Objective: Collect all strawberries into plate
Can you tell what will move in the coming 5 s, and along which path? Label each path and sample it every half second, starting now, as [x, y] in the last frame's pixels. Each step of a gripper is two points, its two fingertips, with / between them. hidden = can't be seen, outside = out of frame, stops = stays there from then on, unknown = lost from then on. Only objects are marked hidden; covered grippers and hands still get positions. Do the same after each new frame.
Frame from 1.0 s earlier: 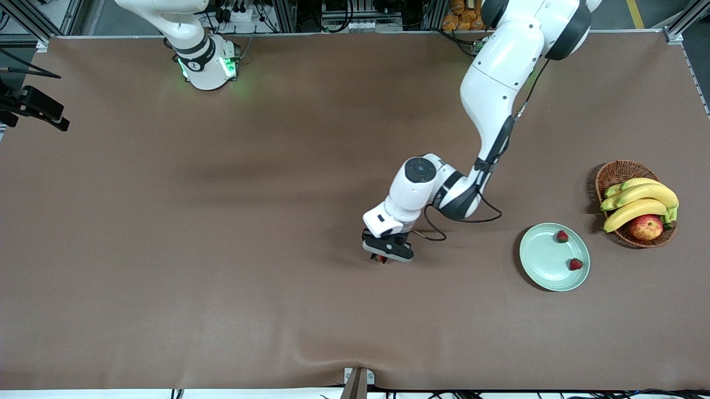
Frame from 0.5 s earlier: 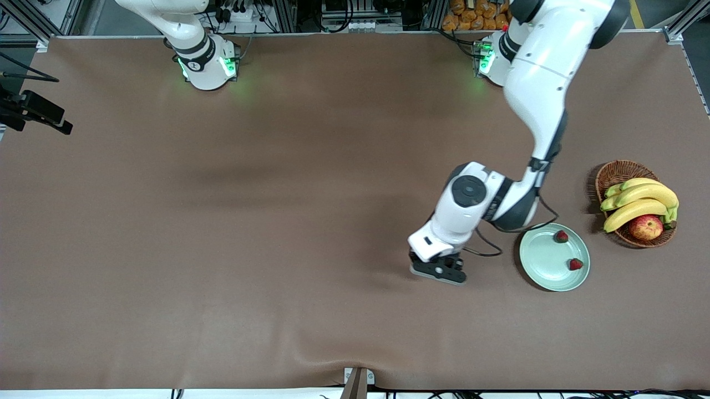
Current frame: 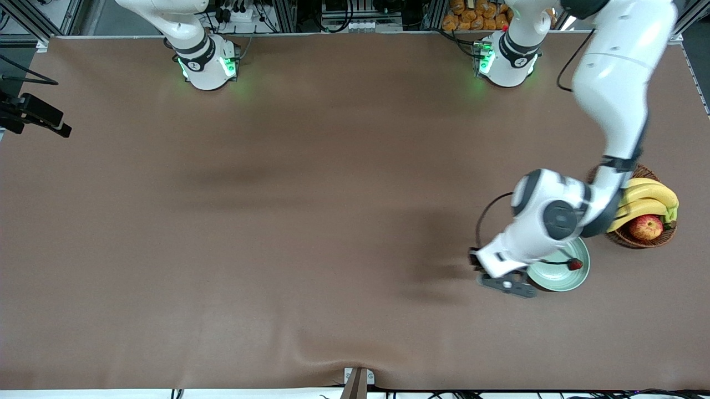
robot's left gripper: [477, 268]/[488, 271] [525, 262]/[536, 265] [545, 261]/[557, 264] [534, 260]/[566, 268] [534, 266]/[567, 274] [534, 272]/[568, 280] [538, 273]/[572, 281] [551, 279]/[587, 285] [562, 271]/[602, 275] [587, 227]/[631, 229] [608, 179]/[653, 181]
robot's right gripper: [25, 131]/[69, 134] [27, 134]/[71, 137] [47, 138]/[92, 138] stops

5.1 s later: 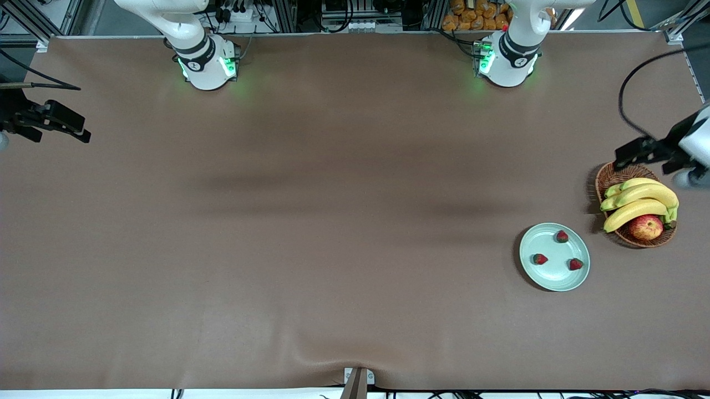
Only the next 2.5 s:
robot's left gripper: [616, 168]/[662, 170] [627, 138]/[673, 139] [633, 144]/[681, 144] [628, 148]/[675, 146] stops

